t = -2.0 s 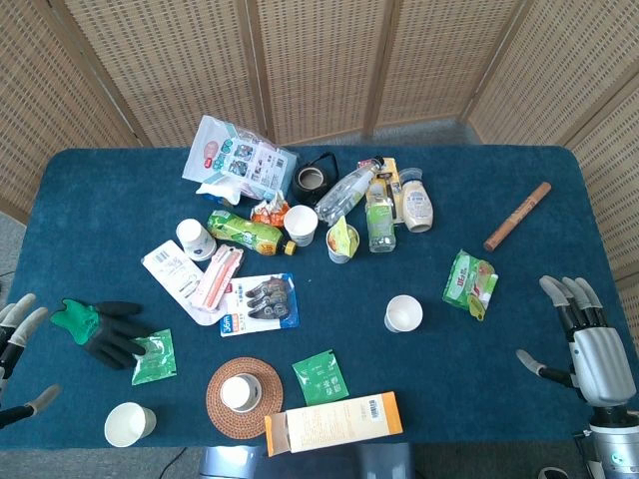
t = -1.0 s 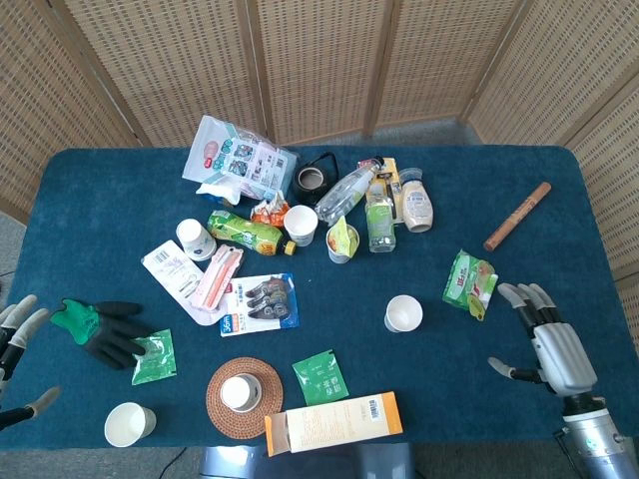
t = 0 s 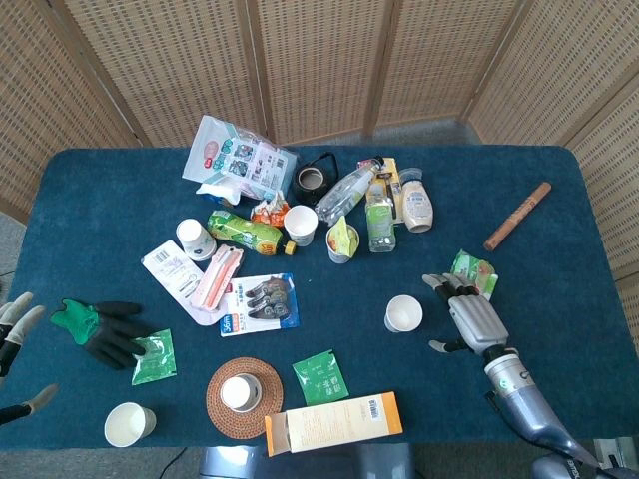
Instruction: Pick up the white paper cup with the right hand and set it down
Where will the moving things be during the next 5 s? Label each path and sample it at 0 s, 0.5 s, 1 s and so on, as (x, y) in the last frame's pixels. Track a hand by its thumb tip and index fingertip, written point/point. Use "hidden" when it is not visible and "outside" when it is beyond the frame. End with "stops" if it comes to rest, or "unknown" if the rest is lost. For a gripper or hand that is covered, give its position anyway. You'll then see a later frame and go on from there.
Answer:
white paper cup: (403, 314) (403, 314) (403, 314) (401, 317) (404, 317) (416, 314) (429, 309) (423, 310) stops
right robot hand: (430, 343)/(424, 277) (416, 339)/(409, 275) (415, 337)/(408, 293) (408, 337)/(403, 297) (408, 334)/(405, 300) (421, 328)/(416, 297) (440, 324)/(429, 287) (433, 326)/(418, 286) (425, 338)/(408, 283) (438, 324)/(422, 279) (443, 324)/(429, 285)

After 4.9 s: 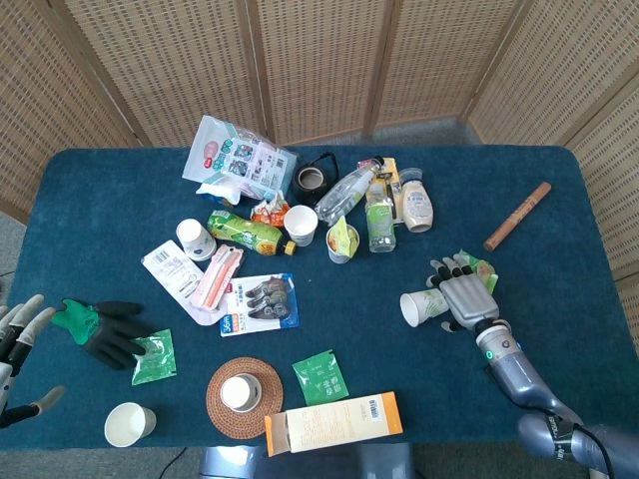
white paper cup: (423, 306) (425, 307) (427, 307) (431, 299) (426, 295) (424, 292) (421, 291) (420, 291) (419, 291) (406, 299) (403, 301)
right robot hand: (442, 324)/(428, 284) (443, 323)/(432, 288) (444, 318)/(435, 287) (450, 309)/(439, 276) (444, 305)/(429, 272) (439, 302)/(422, 271) (435, 301)/(412, 273) (436, 299)/(405, 275) (437, 298)/(402, 276) (438, 291)/(397, 272) (443, 291)/(400, 271)

